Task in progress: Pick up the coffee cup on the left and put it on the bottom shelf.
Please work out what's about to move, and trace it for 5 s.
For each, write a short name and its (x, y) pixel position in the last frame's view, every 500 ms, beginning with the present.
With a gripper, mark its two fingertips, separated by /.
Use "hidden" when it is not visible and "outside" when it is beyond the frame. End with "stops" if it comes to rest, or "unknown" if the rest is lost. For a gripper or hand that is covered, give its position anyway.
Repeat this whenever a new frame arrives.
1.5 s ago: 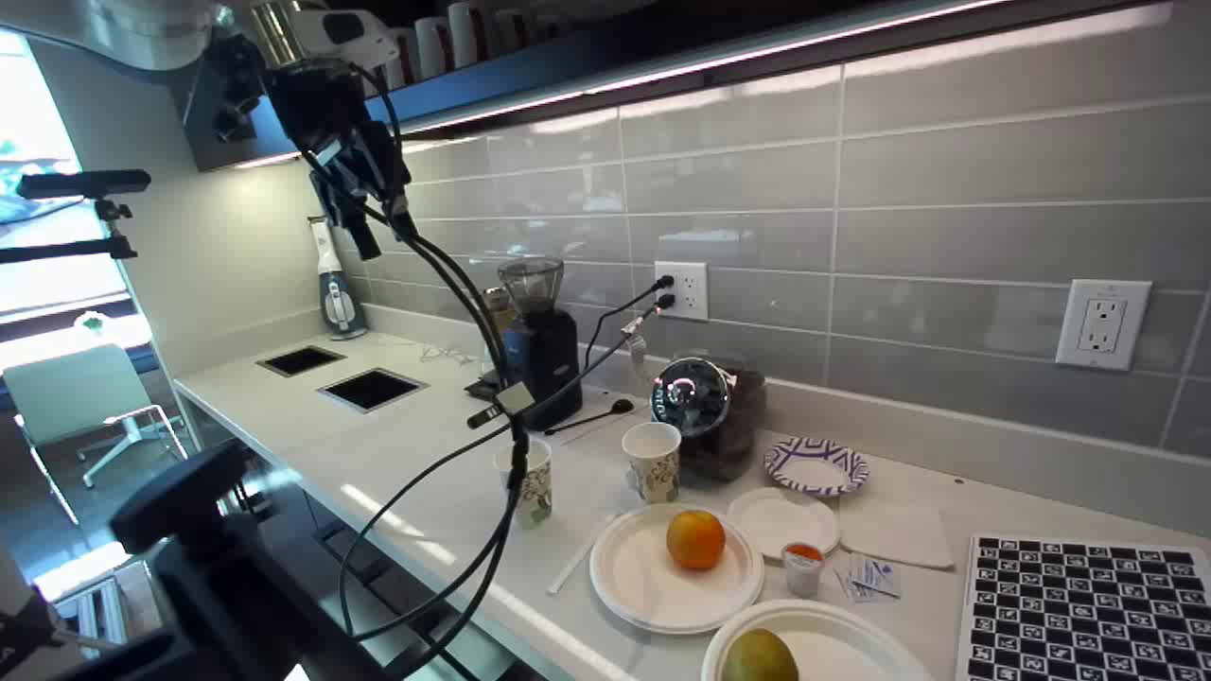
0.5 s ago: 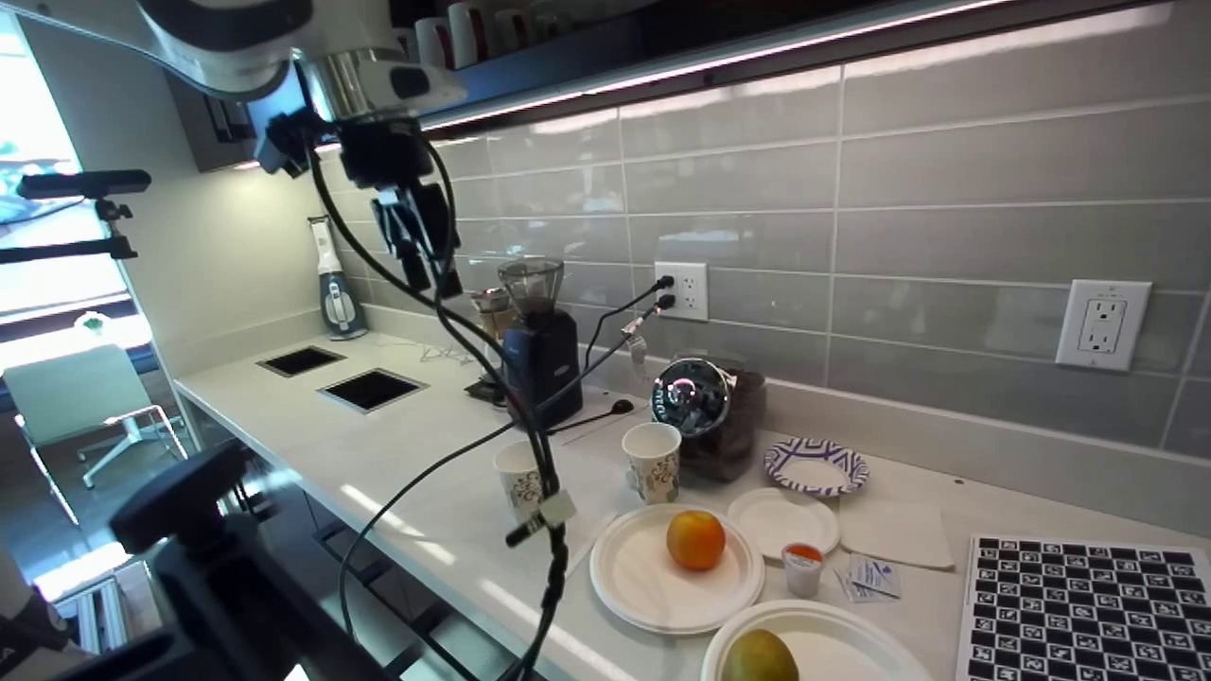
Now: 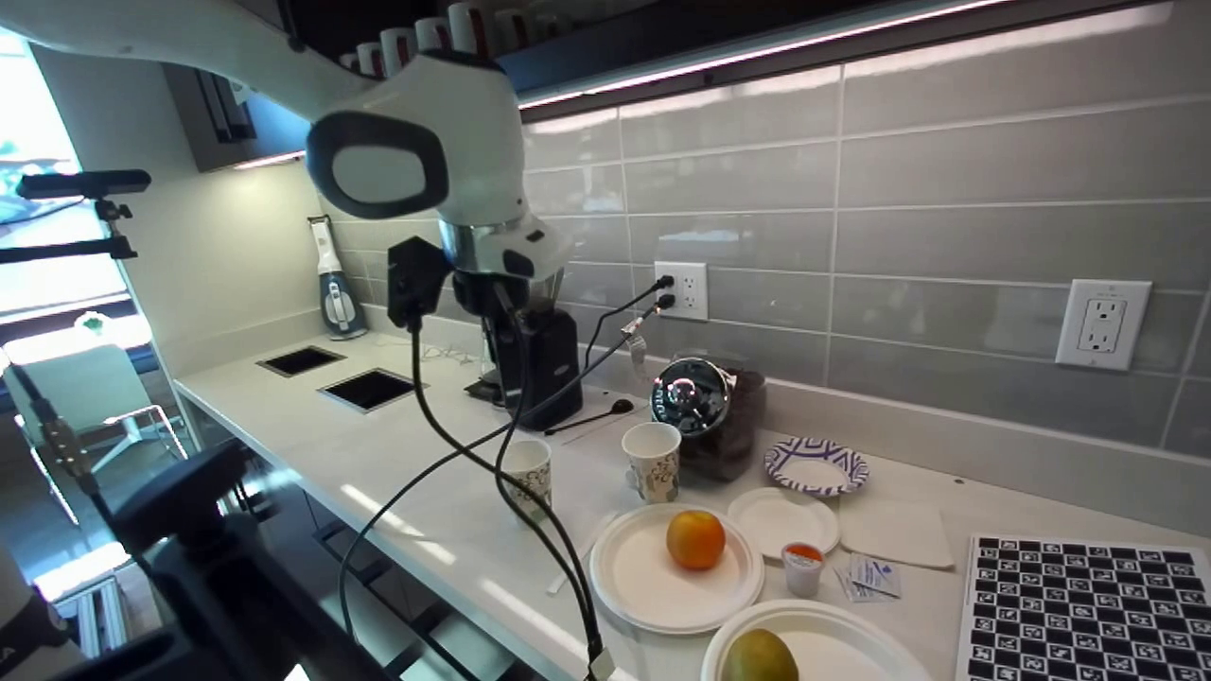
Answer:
gripper: (515, 406)/(502, 365) (551, 448)/(557, 397) (551, 483)/(575, 436) (550, 486)/(574, 439) (529, 510)/(555, 464) (529, 520)/(555, 474) (528, 513)/(553, 468) (532, 516)/(555, 472) (533, 516)/(556, 472) (530, 514)/(553, 477) (532, 510)/(550, 483)

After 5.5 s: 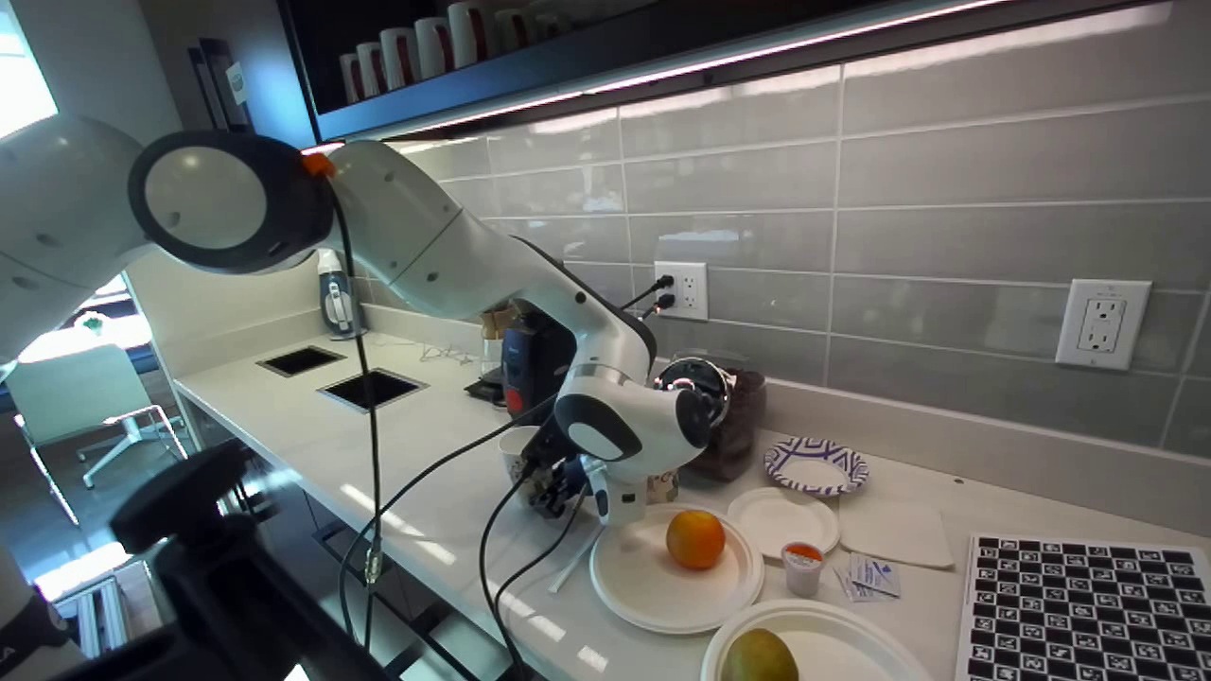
patterned paper coffee cup: (528, 467) (522, 465) (520, 463) (520, 463) (520, 463) (520, 463) (520, 463) (522, 462) (524, 456) (524, 448) (515, 441)
gripper: (533, 507)/(549, 485) (532, 510)/(553, 480) (531, 503)/(557, 465) (522, 496)/(549, 460) (514, 504)/(541, 469) (514, 510)/(539, 477) (514, 505)/(532, 482) (516, 504)/(534, 481) (523, 499)/(540, 476) (525, 490)/(540, 467) (520, 483)/(536, 459)

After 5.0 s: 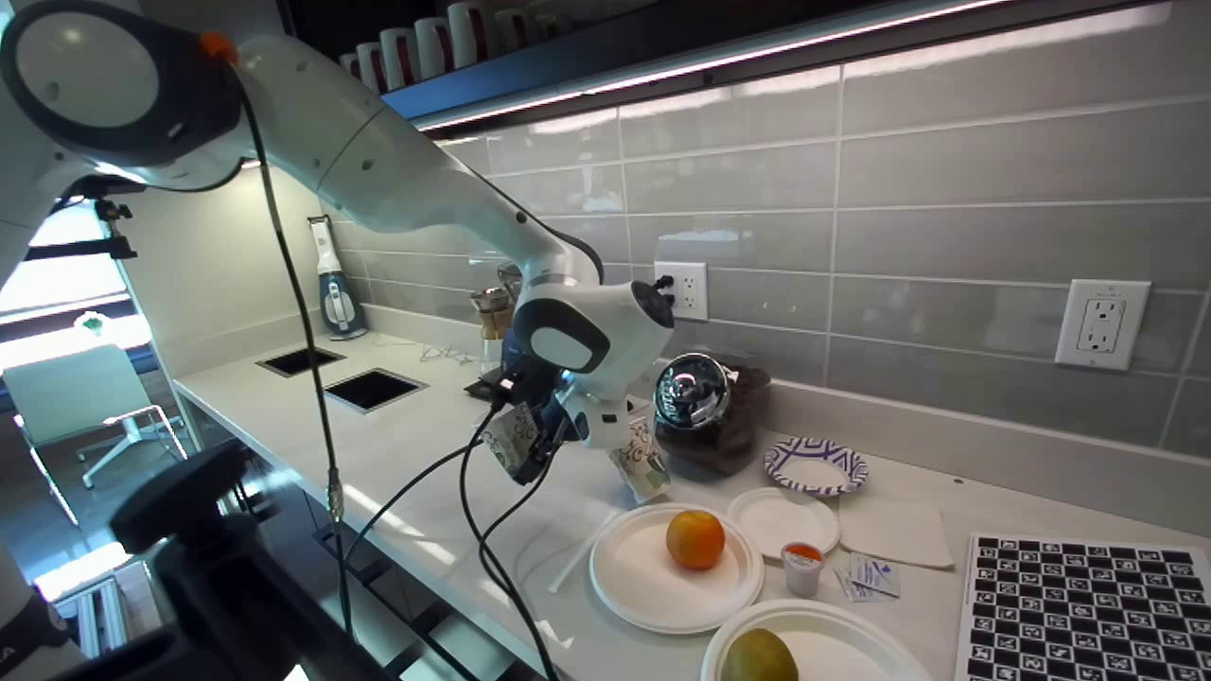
patterned paper coffee cup: (515, 441) (513, 425) (505, 419) (523, 418) (536, 407) (580, 350) (590, 291) (585, 281) (571, 224) (550, 157) (528, 105)
patterned paper coffee cup: (638, 460) (586, 481) (564, 500) (555, 510) (554, 511) (554, 509) (562, 501) (580, 485) (595, 475) stops
gripper: (520, 483)/(536, 459) (530, 469)/(545, 442) (521, 463)/(536, 435) (549, 458)/(561, 431) (564, 430)/(573, 408) (610, 355)/(618, 338) (616, 280)/(626, 265) (609, 265)/(620, 251) (595, 204)/(605, 197) (560, 110)/(574, 113) (530, 49)/(545, 62)

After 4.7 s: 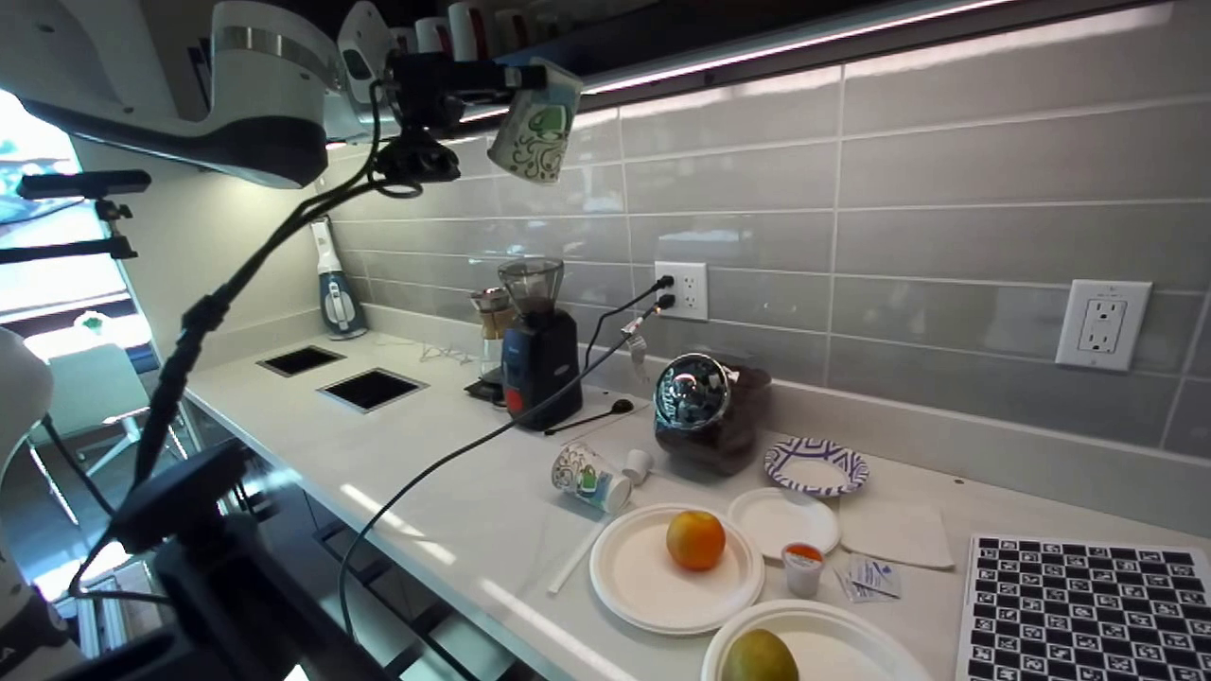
patterned paper coffee cup: (537, 123) (520, 90) (503, 57) (487, 17) (477, 2) (479, 1) (490, 0) (516, 0) (534, 0) (548, 1) (556, 3)
gripper: (545, 76)/(559, 84) (526, 47)/(542, 60) outside/(518, 13) outside outside outside outside outside outside outside outside

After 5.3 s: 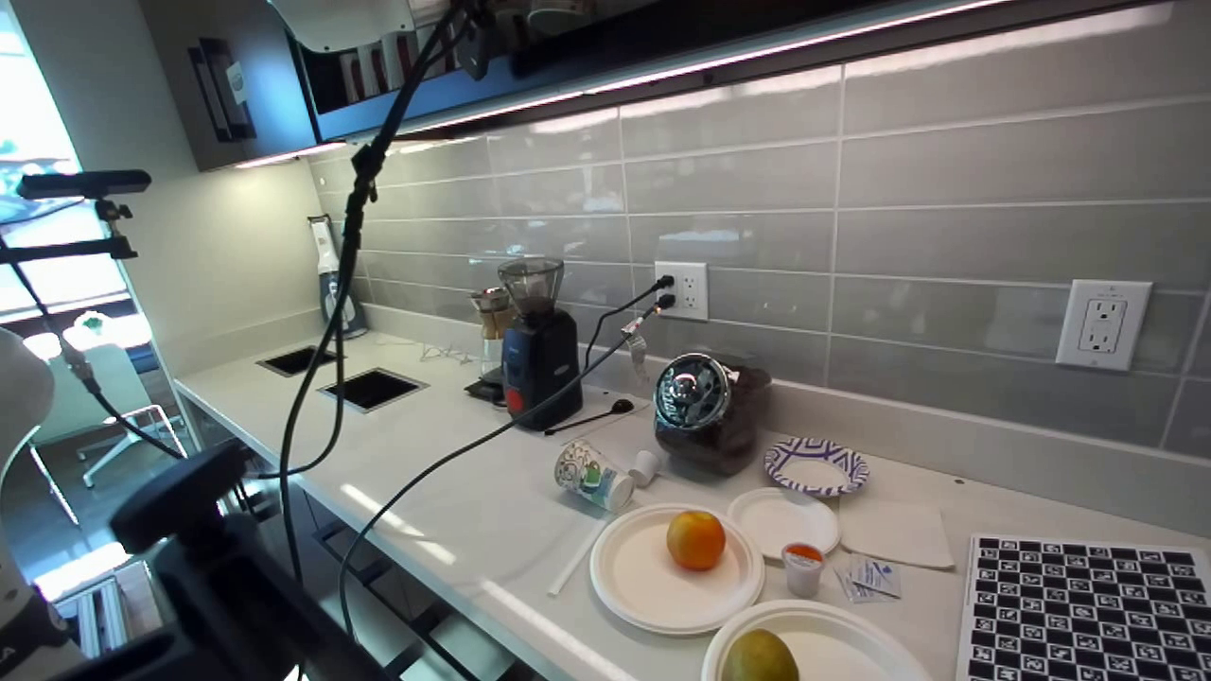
gripper: outside outside outside outside outside outside outside outside outside/(476, 2) (483, 23)/(481, 16) (487, 45)/(485, 32)

